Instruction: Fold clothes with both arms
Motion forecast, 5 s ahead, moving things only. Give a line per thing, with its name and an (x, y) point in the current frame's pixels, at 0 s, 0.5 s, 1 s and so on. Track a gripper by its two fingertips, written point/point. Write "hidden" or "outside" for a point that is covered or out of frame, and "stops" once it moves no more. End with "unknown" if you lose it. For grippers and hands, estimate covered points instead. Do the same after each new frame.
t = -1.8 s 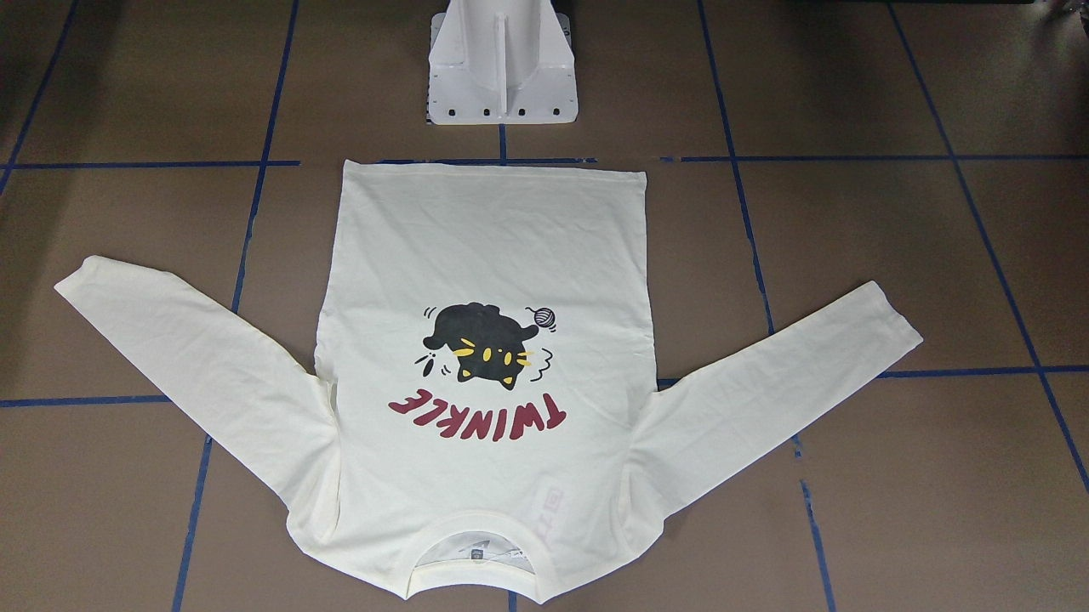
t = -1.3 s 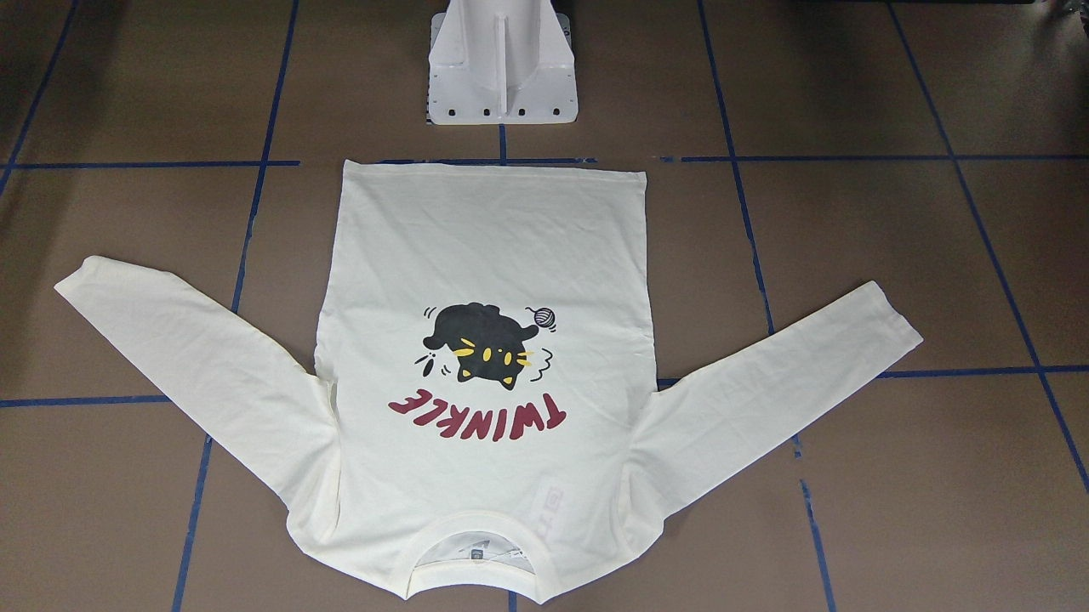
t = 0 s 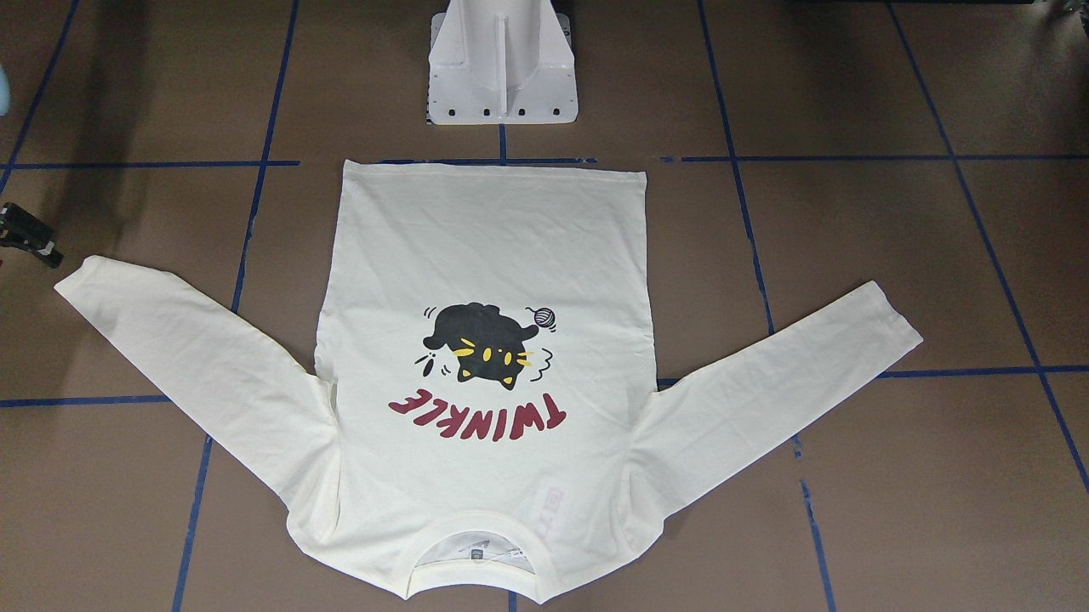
cream long-sleeve cat shirt: (483, 377) (483, 377) (483, 377) (483, 377) (483, 377) (485, 377) (489, 378) (500, 380) (511, 382) (522, 384) (522, 384)
robot's right gripper: (54, 265)/outside (105, 272)/(47, 273) (114, 271)/(56, 271) (110, 274)/(73, 274) (102, 274)/(91, 274) (113, 266)/(111, 266) (152, 280)/(150, 281) (254, 319)/(252, 319) (435, 362)/(432, 363) (554, 331)/(551, 332) (573, 319)/(570, 320)

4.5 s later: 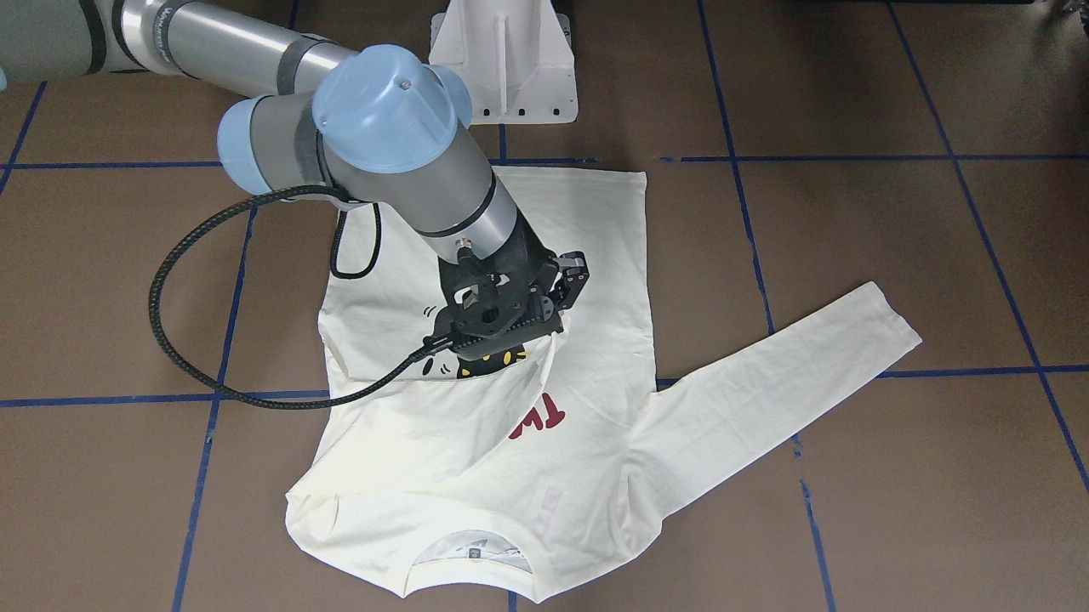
robot's left gripper: outside outside outside outside outside (1035, 292)/(982, 304) (943, 289)/(896, 305) (926, 303)/(880, 319) (923, 313)/(878, 329) (914, 312)/(870, 327) (904, 315)/(869, 327)
robot's right gripper: (557, 329)/(554, 330) (574, 318)/(572, 319) (642, 328)/(635, 331) (692, 325)/(643, 344) (629, 319)/(559, 329) (410, 325)/(337, 332) (259, 326)/(183, 335) (207, 326)/(131, 334) stops

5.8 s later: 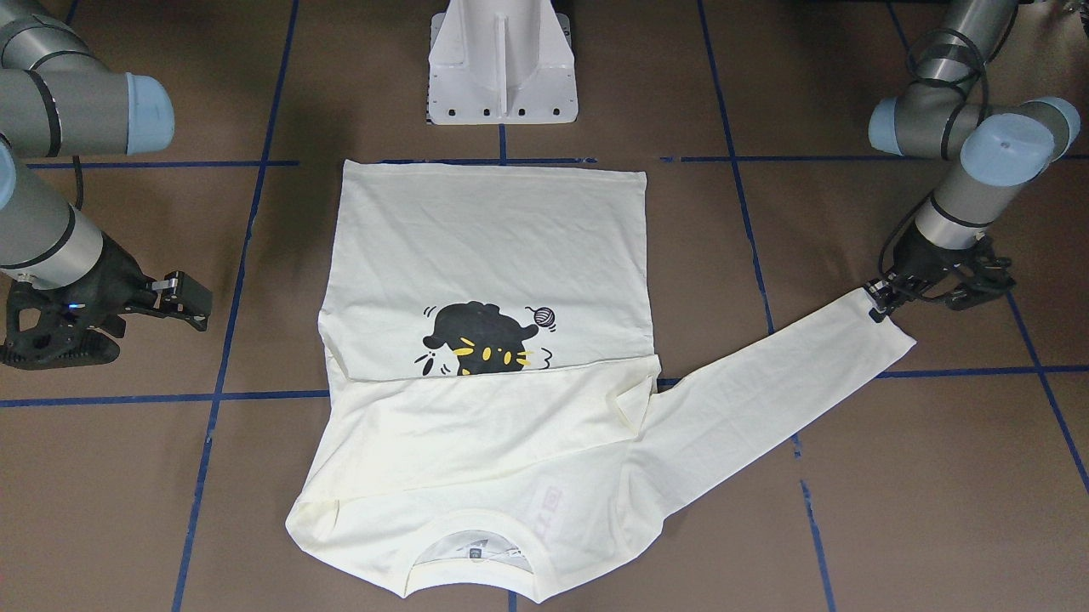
cream long-sleeve cat shirt: (522, 384) (514, 386) (506, 387) (495, 387) (486, 385) stops
robot's left gripper: (876, 322)/(875, 322) (845, 331)/(844, 331) (754, 358)/(752, 359) (577, 322)/(575, 322) (424, 350)/(423, 351) (346, 357)/(337, 358) (376, 347)/(317, 348) (459, 334)/(391, 336) (605, 281)/(541, 273) (655, 252)/(591, 240) (655, 247)/(591, 234)
robot's right gripper: (203, 326)/(127, 332) (188, 325)/(112, 331) (116, 310)/(39, 315) (75, 296)/(0, 302) (74, 298)/outside (75, 301)/(1, 306) (83, 305)/(9, 309) (147, 300)/(79, 301) (268, 257)/(211, 255) (360, 185)/(307, 182) (382, 174)/(331, 170)

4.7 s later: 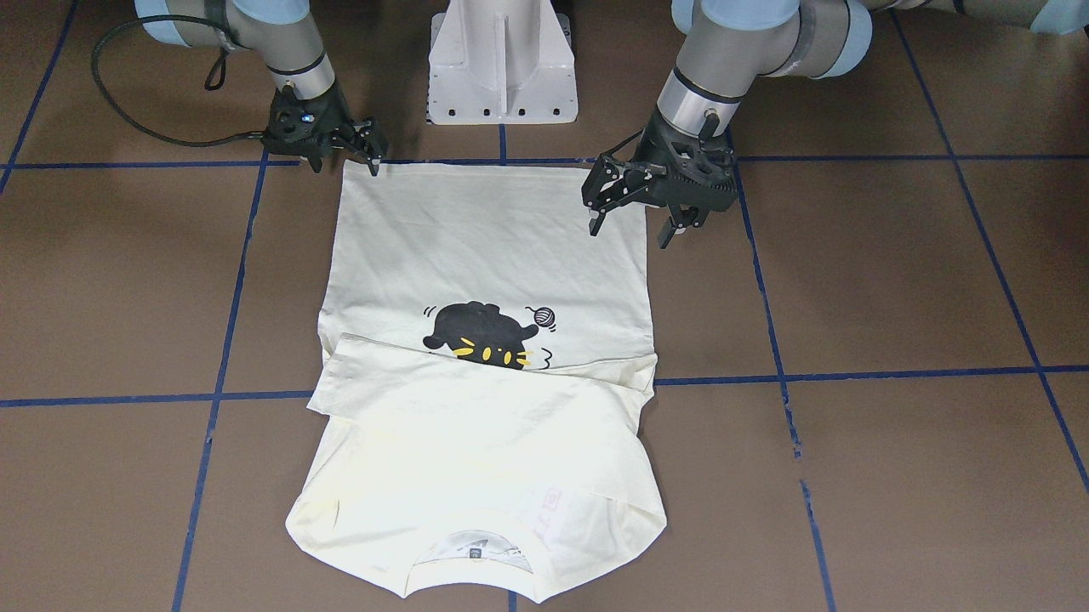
robot's left gripper: (655, 249)/(592, 236) (655, 246)/(591, 233) (656, 246)/(592, 233) (658, 247)/(594, 234) (661, 248)/(598, 236) (674, 244)/(613, 238) (648, 198)/(602, 205) (668, 185)/(629, 196) (659, 176)/(623, 186) (652, 174)/(621, 183) (645, 176)/(624, 183)
robot's right gripper: (375, 176)/(323, 173) (383, 173)/(333, 170) (369, 176)/(347, 174) (361, 177)/(353, 176) stops

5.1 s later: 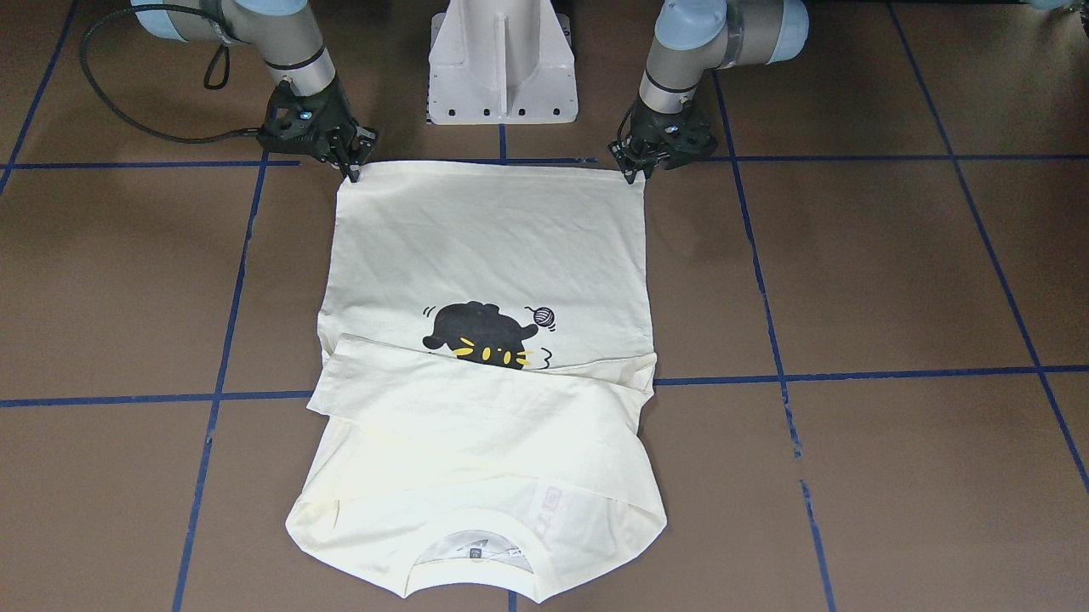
cream long-sleeve cat shirt: (483, 384) (484, 381) (484, 378) (486, 367) (494, 315) (501, 262) (503, 275) (506, 304) (508, 331) (507, 346) (509, 350)
robot's left gripper: (644, 177)/(626, 183) (634, 181)/(630, 182) (631, 181)/(631, 181) (626, 147)/(625, 148) (617, 79)/(616, 79) (633, 55)/(632, 55) (634, 88)/(634, 88) (651, 152)/(650, 152) (675, 197)/(674, 197) (697, 276)/(696, 276) (700, 341)/(699, 341)
robot's right gripper: (356, 182)/(354, 181) (354, 183)/(353, 182) (354, 182)/(353, 182) (352, 161)/(350, 160) (341, 100)/(339, 100) (339, 73)/(338, 73) (345, 132)/(344, 133) (335, 214)/(334, 214) (324, 294)/(323, 294) (328, 370)/(327, 370) (331, 414)/(330, 414)

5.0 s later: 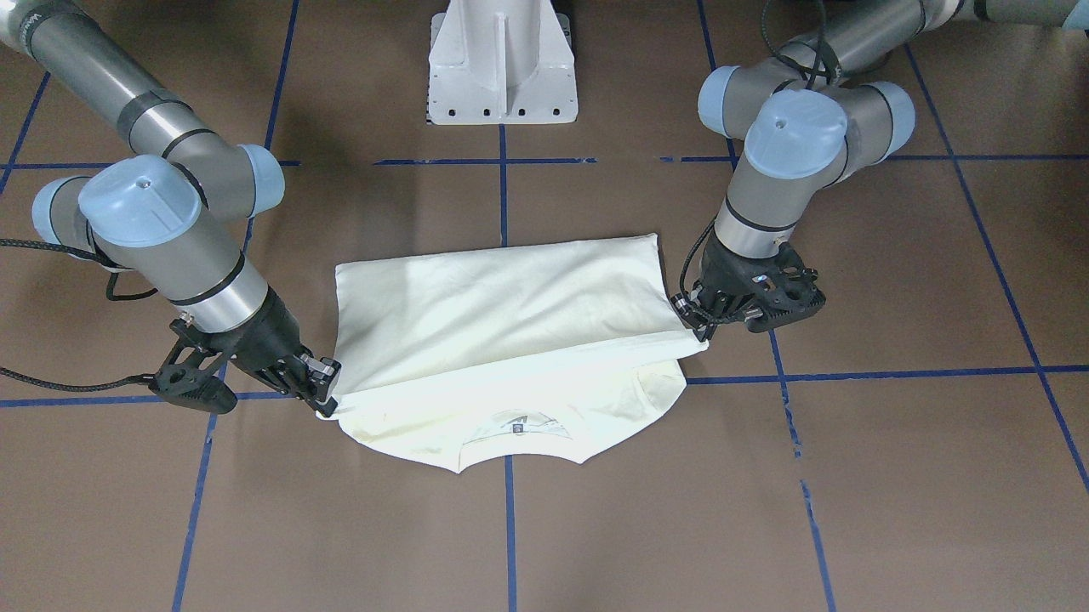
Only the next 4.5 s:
robot's left gripper: (701, 337)/(700, 337) (694, 374)/(693, 374) (695, 389)/(694, 389) (695, 392)/(694, 392) (700, 388)/(681, 395) (720, 365)/(663, 382) (720, 346)/(661, 362) (724, 334)/(665, 350) stops
robot's right gripper: (331, 412)/(330, 412) (335, 428)/(334, 428) (337, 440)/(336, 439) (338, 442)/(337, 442) (344, 440)/(333, 437) (362, 409)/(314, 401) (367, 312)/(315, 310) (370, 280)/(320, 279) (366, 281)/(336, 280) (354, 276)/(353, 276)

